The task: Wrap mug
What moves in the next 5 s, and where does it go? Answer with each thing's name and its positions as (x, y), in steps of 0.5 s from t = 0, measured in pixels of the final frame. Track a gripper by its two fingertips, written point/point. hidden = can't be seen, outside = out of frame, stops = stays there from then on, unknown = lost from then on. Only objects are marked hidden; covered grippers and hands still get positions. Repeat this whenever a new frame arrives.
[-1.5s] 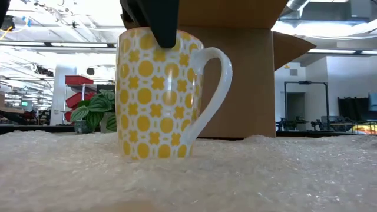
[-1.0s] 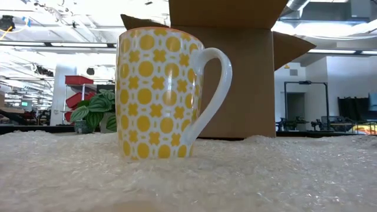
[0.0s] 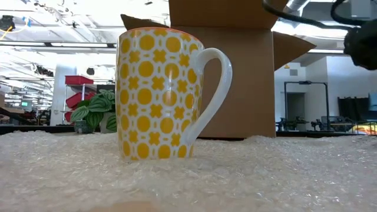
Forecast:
clear bubble wrap sheet: (188, 168) (191, 167) (193, 166) (196, 165) (213, 138) (188, 118) (175, 106) (166, 99) (163, 98) (161, 98) (158, 98)

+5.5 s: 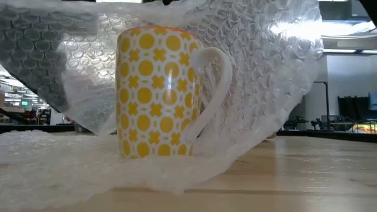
clear bubble wrap sheet: (153, 97) (125, 112) (119, 114) (121, 115) (123, 116) (124, 116) (124, 116) (125, 116) (128, 119) stops
left gripper: (90, 131)/(74, 115) (50, 100)/(59, 87) outside outside outside outside outside outside outside outside outside
right gripper: outside (154, 21)/(168, 24) (154, 47)/(165, 49) (155, 46)/(166, 49) (156, 45)/(166, 48) (155, 44)/(166, 46) (152, 42)/(163, 45) (149, 40)/(160, 43) (156, 64)/(167, 66) (163, 51)/(175, 53) (156, 60)/(169, 62)

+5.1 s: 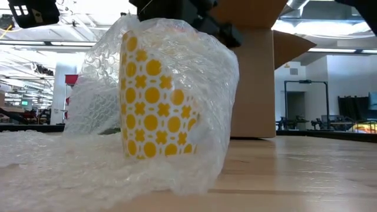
yellow patterned mug: (170, 92) (175, 91) (173, 92) (186, 92) (209, 92) (232, 92) (228, 94) (194, 91) (140, 87) (137, 81) (133, 77)
clear bubble wrap sheet: (130, 120) (133, 117) (134, 121) (145, 120) (163, 119) (181, 118) (175, 110) (157, 103) (131, 95) (130, 91) (133, 91)
left gripper: outside outside outside outside outside outside outside outside (5, 62)/(18, 59) (32, 122)/(59, 117) (32, 128)/(62, 122)
right gripper: (154, 64)/(167, 66) (161, 58)/(174, 61) (162, 49)/(176, 50) (174, 62)/(189, 62) (196, 74)/(212, 73) (219, 87)/(234, 84) (216, 77)/(235, 76) (186, 68)/(205, 71) (138, 59)/(153, 68) (138, 52)/(154, 60) (137, 48)/(153, 57)

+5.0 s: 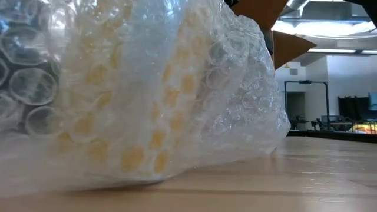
yellow patterned mug: (133, 77) (127, 80) (125, 84) (133, 83) (131, 87) (130, 91) (135, 90) (140, 88) (139, 89) stops
clear bubble wrap sheet: (133, 91) (131, 91) (120, 92) (120, 90) (123, 92) (127, 94) (128, 95) (128, 97) (127, 96) (125, 95) (123, 93)
left gripper: (32, 128)/(62, 122) (33, 115)/(61, 109) (57, 69)/(77, 65) (74, 50)/(88, 47) outside outside outside (85, 74)/(105, 69) (90, 76)/(109, 71) (94, 78)/(114, 73) (97, 71)/(116, 65)
right gripper: (137, 48)/(153, 57) (131, 52)/(147, 60) (128, 58)/(143, 66) (134, 59)/(148, 66) outside outside outside (144, 58)/(160, 60) (141, 61)/(157, 64) (138, 64)/(154, 67) (135, 66)/(152, 69)

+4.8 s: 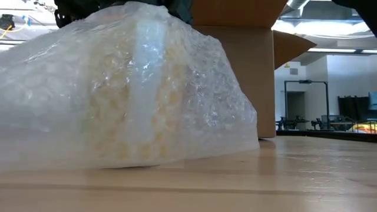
clear bubble wrap sheet: (124, 94) (122, 91) (121, 89) (119, 86) (119, 85) (125, 82) (128, 84) (130, 85) stops
left gripper: (97, 79)/(117, 74) (96, 57)/(114, 52) (95, 35)/(112, 30) (94, 13)/(110, 8) (93, 11)/(110, 5) outside outside outside outside outside outside
right gripper: (135, 66)/(152, 69) outside outside outside outside outside outside outside (225, 27)/(240, 43) (215, 32)/(233, 46) (210, 29)/(229, 43)

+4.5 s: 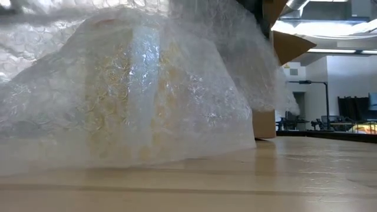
yellow patterned mug: (132, 91) (132, 91) (132, 91) (132, 91) (132, 91) (133, 91) (134, 91) (144, 90) (139, 90) (144, 94) (145, 98)
clear bubble wrap sheet: (134, 84) (133, 85) (131, 86) (129, 86) (128, 87) (128, 87) (127, 87) (131, 89) (132, 89) (135, 91) (139, 94)
right gripper: (215, 32)/(233, 46) (210, 29)/(229, 43) (206, 25)/(226, 40) (203, 22)/(224, 38) outside outside (130, 23)/(162, 22) (129, 36)/(162, 39) (124, 19)/(171, 20) (120, 26)/(167, 32) (112, 25)/(156, 29)

